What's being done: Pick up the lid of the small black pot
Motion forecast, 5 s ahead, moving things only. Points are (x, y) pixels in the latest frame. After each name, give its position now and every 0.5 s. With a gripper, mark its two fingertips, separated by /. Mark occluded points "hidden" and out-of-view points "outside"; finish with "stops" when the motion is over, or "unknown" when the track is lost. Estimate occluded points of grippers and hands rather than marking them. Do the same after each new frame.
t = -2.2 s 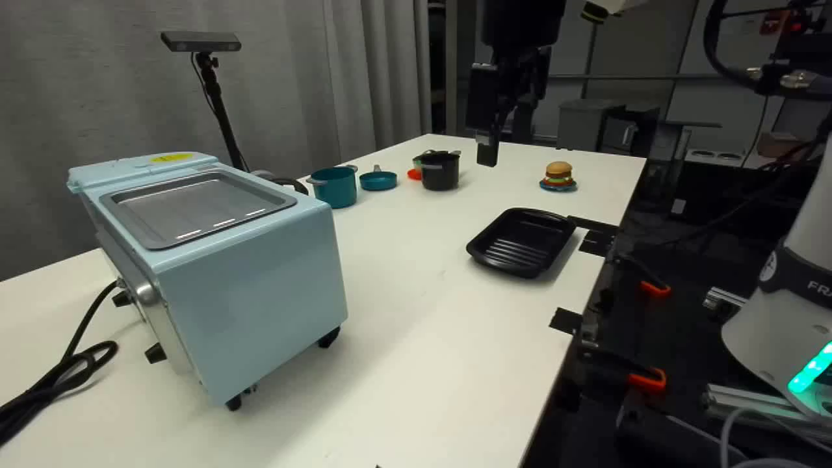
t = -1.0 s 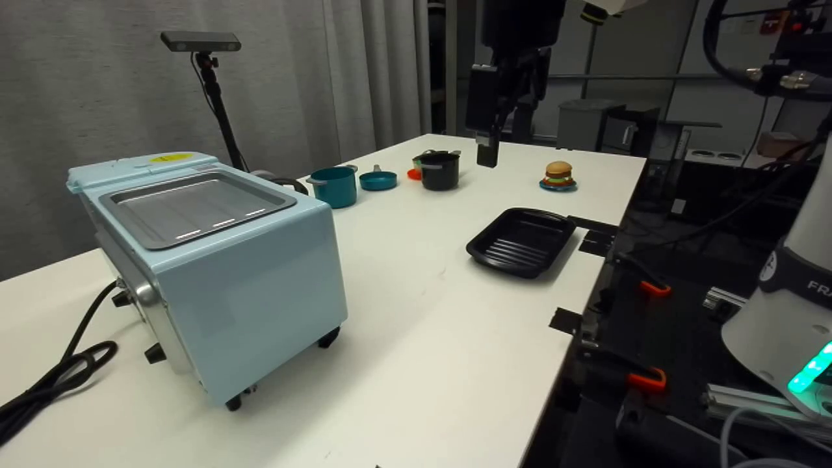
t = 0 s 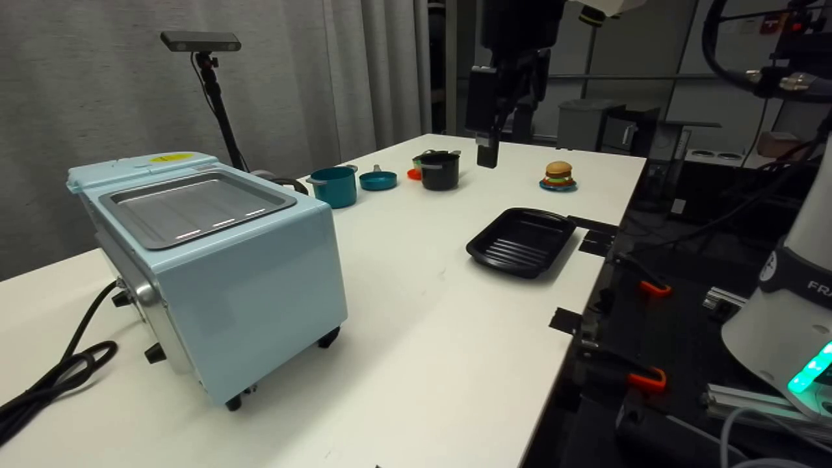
gripper: (518, 139)/(488, 163) (506, 139)/(473, 159) (480, 140)/(446, 154) (457, 134)/(425, 144) (449, 119)/(421, 128) (428, 144)/(396, 154) (420, 152)/(387, 162) (419, 150)/(386, 160) (416, 133)/(384, 142) (420, 139)/(390, 147) (433, 133)/(404, 141)

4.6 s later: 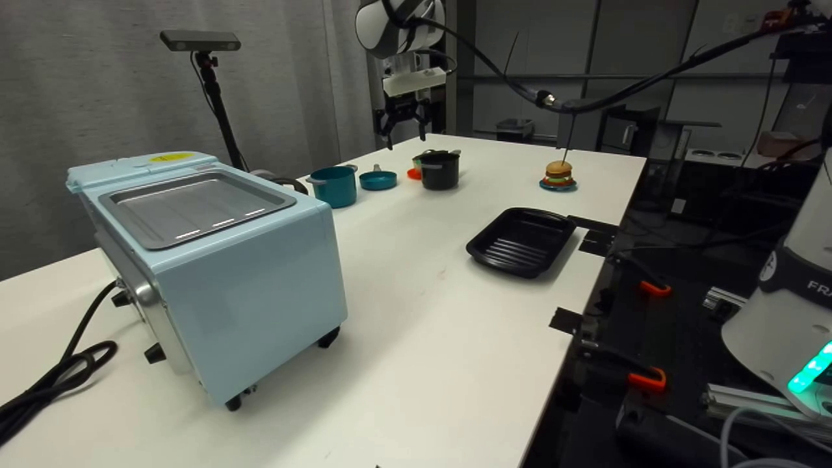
small glass pot lid: (429, 159) (429, 159) (429, 159) (429, 159) (429, 159) (425, 158) (421, 158) (417, 159) (412, 166) stops
gripper: (423, 139)/(393, 148) (434, 132)/(405, 140) (439, 136)/(411, 143) (440, 145)/(412, 152) (437, 147)/(408, 153) (434, 149)/(407, 154) (425, 151)/(414, 153) (416, 152)/(416, 152) (408, 154)/(408, 154) (401, 155)/(401, 155) (403, 129)/(402, 129)

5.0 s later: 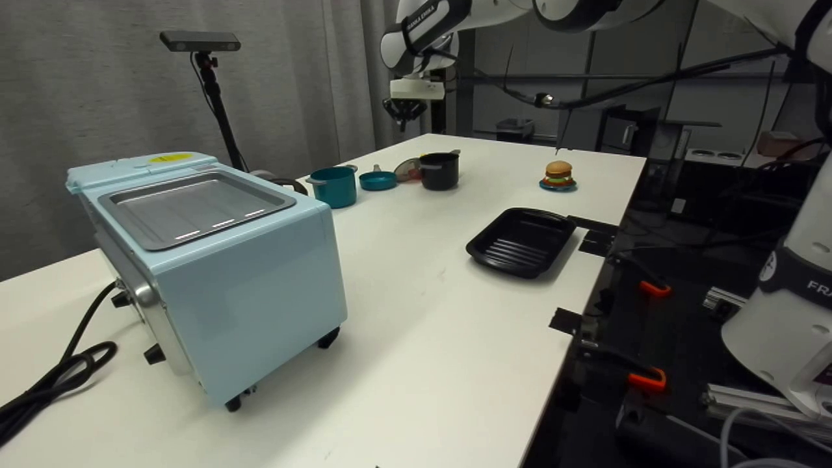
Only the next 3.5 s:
gripper: (403, 129)/(402, 129) (415, 112)/(414, 112) (426, 111)/(413, 113) (437, 86)/(408, 90) stops

